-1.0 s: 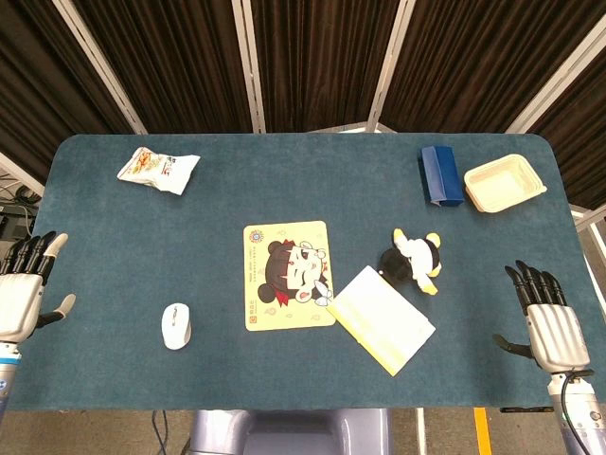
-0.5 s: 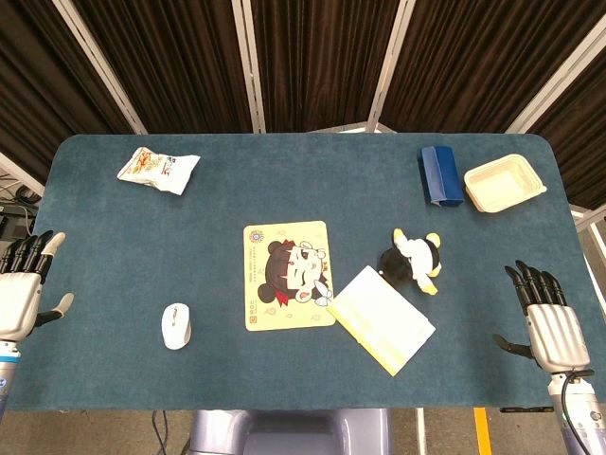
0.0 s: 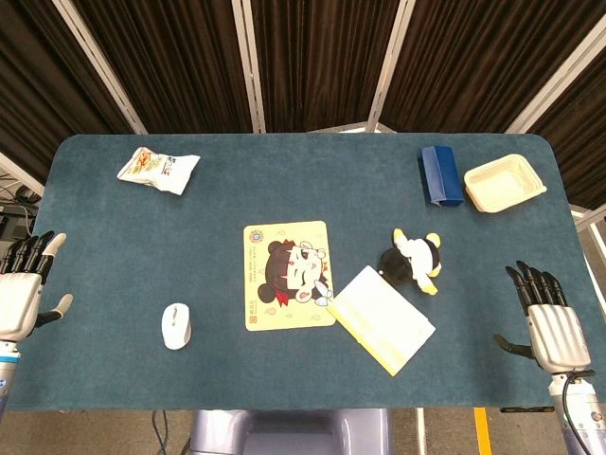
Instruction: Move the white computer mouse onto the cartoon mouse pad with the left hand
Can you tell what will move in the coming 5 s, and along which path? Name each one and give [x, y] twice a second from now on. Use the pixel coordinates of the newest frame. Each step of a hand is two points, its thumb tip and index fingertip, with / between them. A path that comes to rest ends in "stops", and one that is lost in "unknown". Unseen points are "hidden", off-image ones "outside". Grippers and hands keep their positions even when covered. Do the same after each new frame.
white computer mouse: [176, 326] [176, 326] [176, 326] [176, 326] [176, 326] [176, 326] [175, 327] [173, 328] [186, 314] [208, 294] hidden
left robot hand: [69, 297]/[63, 235] [77, 300]/[80, 240] [126, 303]/[146, 270] [167, 309]/[187, 290] [182, 323]/[204, 308] [183, 326]/[204, 312] [182, 329]/[199, 318] [180, 330]/[197, 320] [193, 316]/[211, 306] [232, 287]/[250, 278] [272, 276]/[289, 267]

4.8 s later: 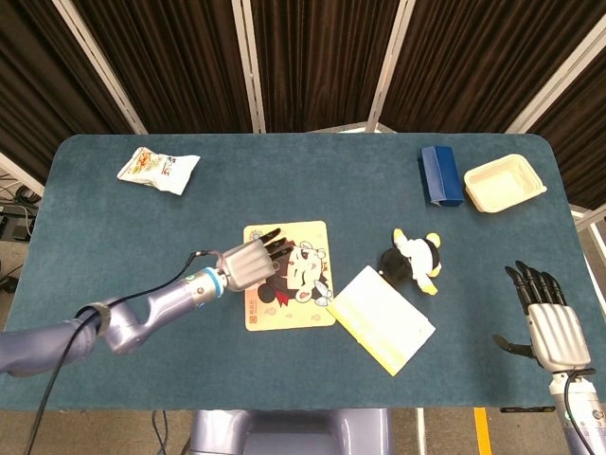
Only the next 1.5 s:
left robot hand: [259, 275]/[276, 265] [290, 278]/[307, 270] [306, 282]/[331, 268] [294, 273]/[322, 253]

